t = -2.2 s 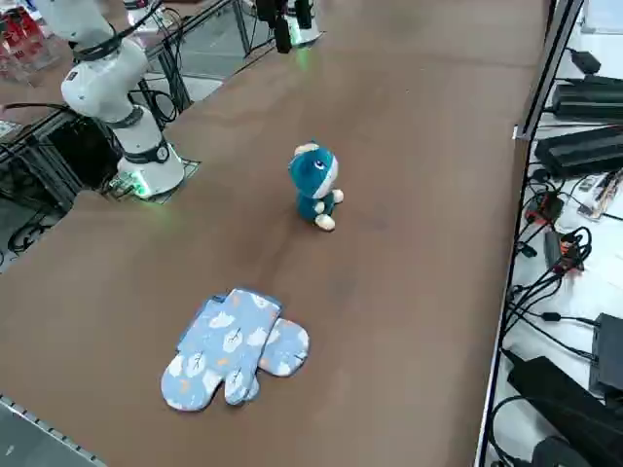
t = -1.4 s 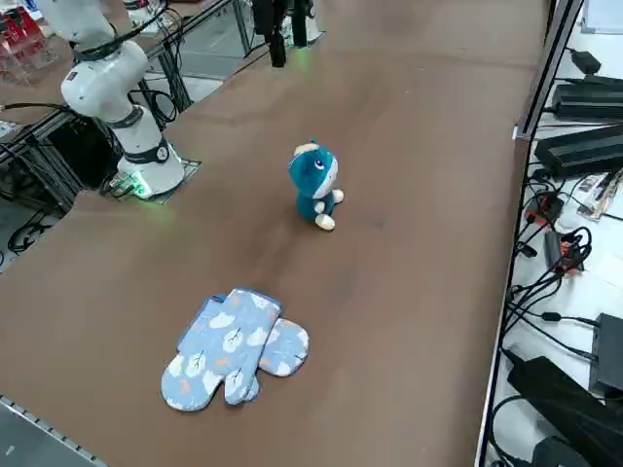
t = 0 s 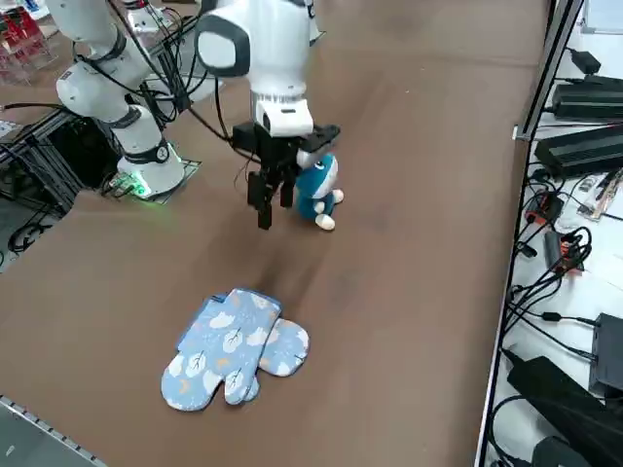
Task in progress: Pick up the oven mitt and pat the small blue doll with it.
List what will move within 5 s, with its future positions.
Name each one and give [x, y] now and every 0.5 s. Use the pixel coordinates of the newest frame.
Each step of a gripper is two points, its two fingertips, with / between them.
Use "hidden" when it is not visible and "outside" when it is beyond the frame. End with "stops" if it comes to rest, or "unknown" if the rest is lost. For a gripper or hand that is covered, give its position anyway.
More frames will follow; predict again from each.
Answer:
blue patterned oven mitt: [223, 349] [223, 349] [223, 349] [223, 349] [223, 349] [223, 349] [223, 348] [224, 347] [234, 321] [254, 270] [274, 219]
gripper: [264, 227]/[287, 207] [267, 266]/[288, 244] [269, 283]/[287, 262] [255, 301]/[274, 283] [249, 309]/[269, 294] [240, 317]/[259, 303] [239, 318]/[251, 310] [243, 310]/[244, 310] [241, 299]/[242, 299] [244, 256]/[245, 255] [264, 188]/[265, 187]

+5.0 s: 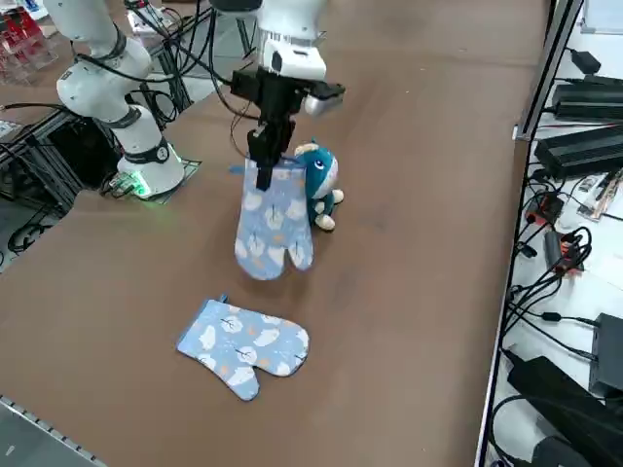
blue patterned oven mitt: [274, 219] [295, 204] [316, 188] [330, 177] [323, 179] [317, 180] [314, 183] [323, 191] [321, 187] [319, 183] [298, 201]
gripper: [264, 188]/[265, 187] [282, 156]/[283, 155] [305, 147]/[306, 146] [328, 154]/[330, 154] [304, 160]/[305, 159] [300, 156]/[301, 156] [314, 156]/[315, 155] [311, 167]/[312, 167] [295, 157]/[296, 156] [307, 148]/[308, 147] [314, 162]/[315, 161]

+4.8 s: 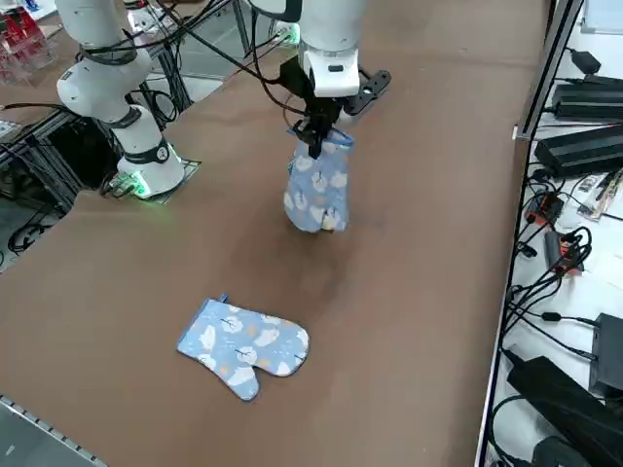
blue patterned oven mitt: [318, 181] [278, 222] [238, 262] [204, 303] [194, 337] [194, 352] [194, 367] [200, 366] [209, 360] [218, 353] [218, 353]
gripper: [316, 153]/[317, 152] [296, 178]/[297, 178] [238, 219]/[239, 219] [193, 271]/[195, 271] [171, 330]/[172, 329] [159, 355]/[160, 353] [198, 338]/[199, 337] [222, 320]/[222, 319] [234, 313]/[234, 311] [245, 313]/[250, 295] [270, 263]/[282, 242]

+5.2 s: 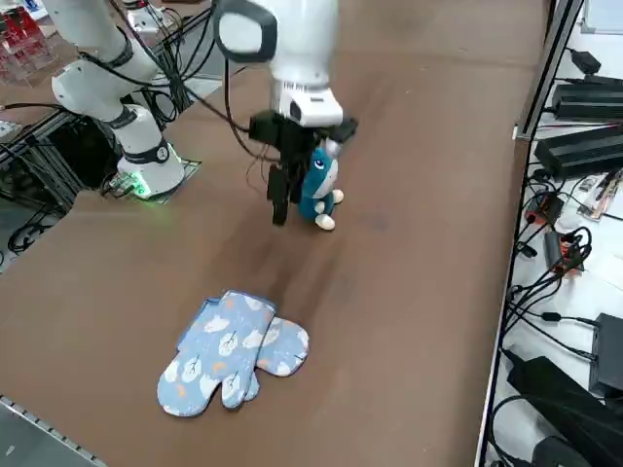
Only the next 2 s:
gripper: [278, 225]/[295, 204] [288, 139]/[310, 116] [298, 84]/[319, 61] [286, 55]/[307, 31] [272, 56]/[293, 32]

